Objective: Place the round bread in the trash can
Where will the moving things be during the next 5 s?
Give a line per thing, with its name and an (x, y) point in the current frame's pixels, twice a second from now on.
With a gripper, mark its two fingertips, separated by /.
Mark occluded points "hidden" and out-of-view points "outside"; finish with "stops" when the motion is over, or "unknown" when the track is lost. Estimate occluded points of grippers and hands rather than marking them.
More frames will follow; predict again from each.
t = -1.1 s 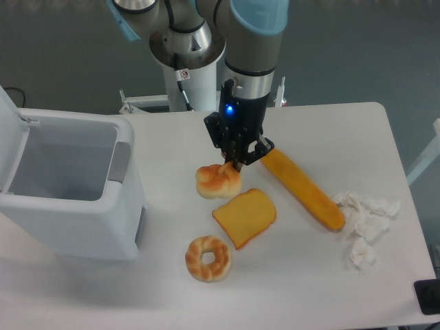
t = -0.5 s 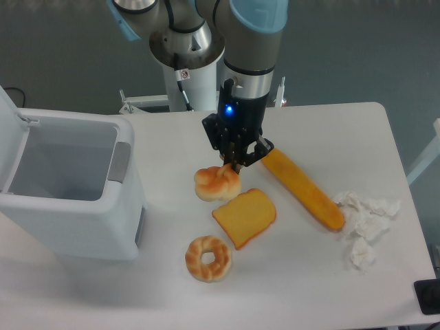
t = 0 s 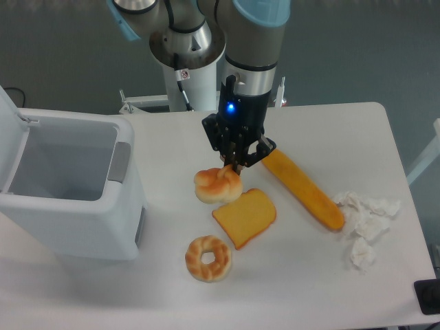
round bread roll: (218, 185) (211, 184) (194, 174) (161, 155) (125, 145) (96, 145) (67, 144) (56, 147) (58, 153) (70, 176) (88, 212)
gripper: (235, 176)/(226, 171) (233, 174)/(223, 169) (208, 171)/(197, 166) (187, 143)/(174, 139) (124, 142)/(112, 136) (81, 140)/(70, 133) (76, 142)/(63, 133) (79, 139)/(67, 131) (82, 146)/(66, 135) (86, 148)/(64, 133) (88, 149)/(62, 132)

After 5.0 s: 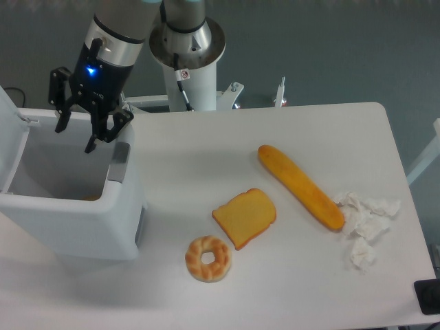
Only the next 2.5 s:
gripper: (88, 149)/(62, 132) (95, 147)/(54, 119) (129, 151)/(87, 127) (185, 156)/(143, 139) (223, 153)/(181, 141) (231, 156)/(192, 142)

